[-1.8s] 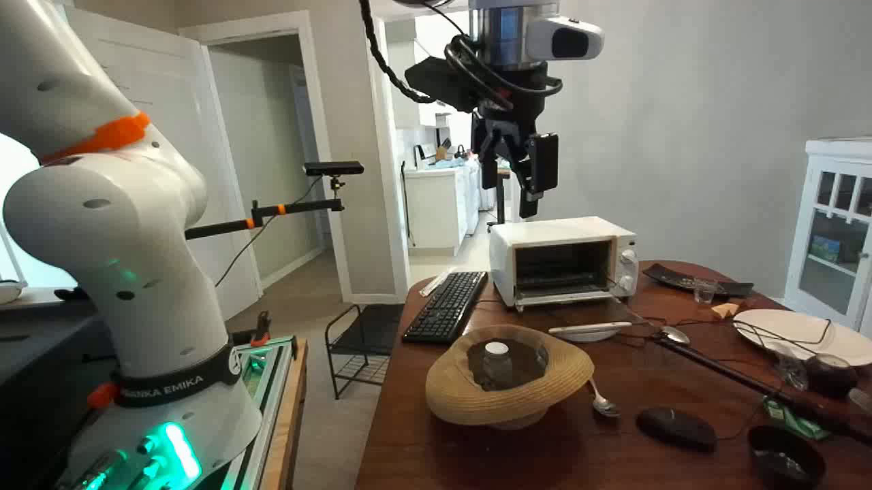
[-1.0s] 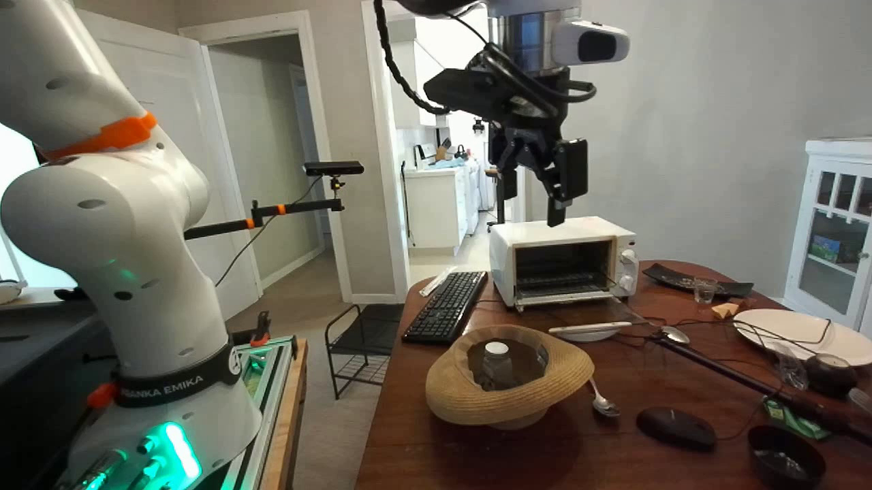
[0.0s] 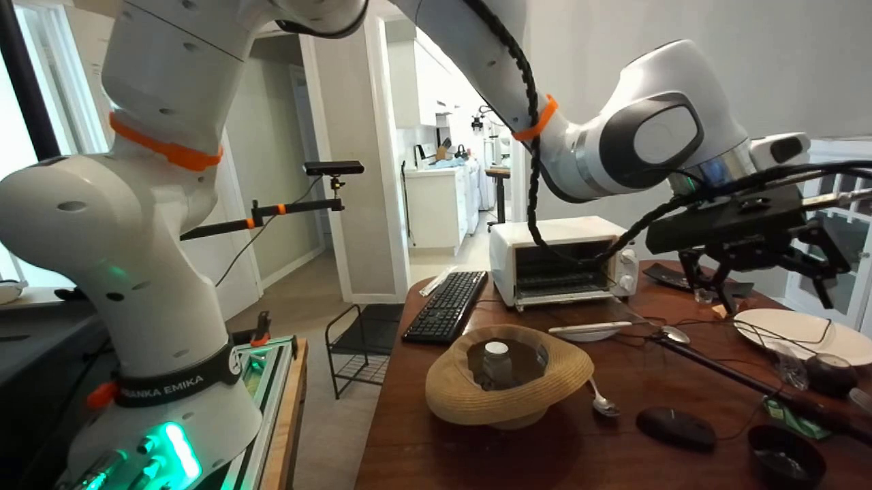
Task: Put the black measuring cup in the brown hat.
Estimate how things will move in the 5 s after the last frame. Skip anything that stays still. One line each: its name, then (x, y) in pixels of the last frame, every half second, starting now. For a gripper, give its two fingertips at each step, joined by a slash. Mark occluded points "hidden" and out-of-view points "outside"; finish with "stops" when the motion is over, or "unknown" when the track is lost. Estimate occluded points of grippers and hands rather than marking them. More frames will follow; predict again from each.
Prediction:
black measuring cup: (786, 456) (786, 456) (786, 456) (786, 456) (786, 456) (786, 456) (786, 456) (783, 453) (769, 440) (752, 425) (709, 395)
gripper: (825, 303)/(735, 310) (825, 290)/(735, 298) (825, 340)/(737, 341) (822, 396)/(742, 390) (826, 397)/(748, 391) (830, 402)/(751, 396) (821, 421)/(744, 413) (799, 434)/(758, 428) (788, 434)/(770, 432) (766, 403)/(749, 401) (712, 375)/(697, 373)

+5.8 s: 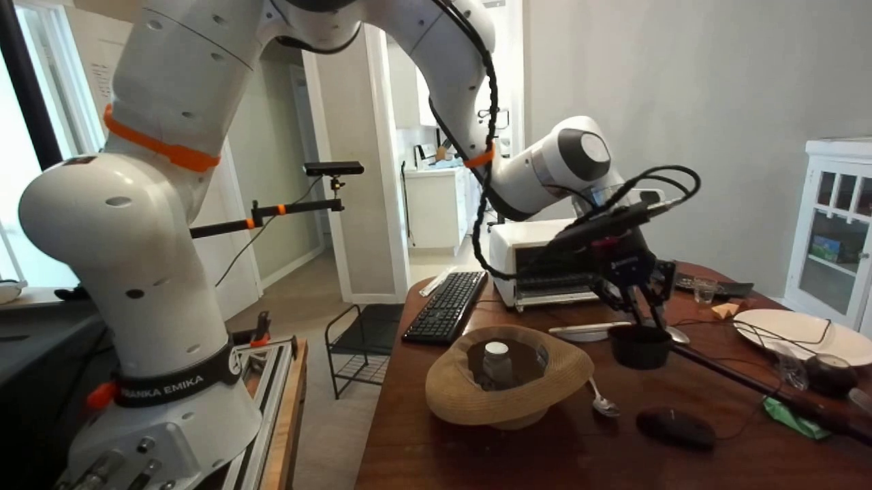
black measuring cup: (640, 346) (536, 312) (477, 309) (470, 318) (495, 324) (519, 330) (519, 345) (519, 359) (520, 369) stops
gripper: (662, 329)/(648, 332) (566, 289)/(556, 293) (484, 290)/(478, 293) (507, 288)/(500, 292) (537, 288)/(529, 293) (539, 298)/(531, 301) (540, 324)/(532, 325) (543, 338)/(534, 339) (541, 342)/(528, 343) (550, 336)/(517, 339) (546, 307)/(514, 308)

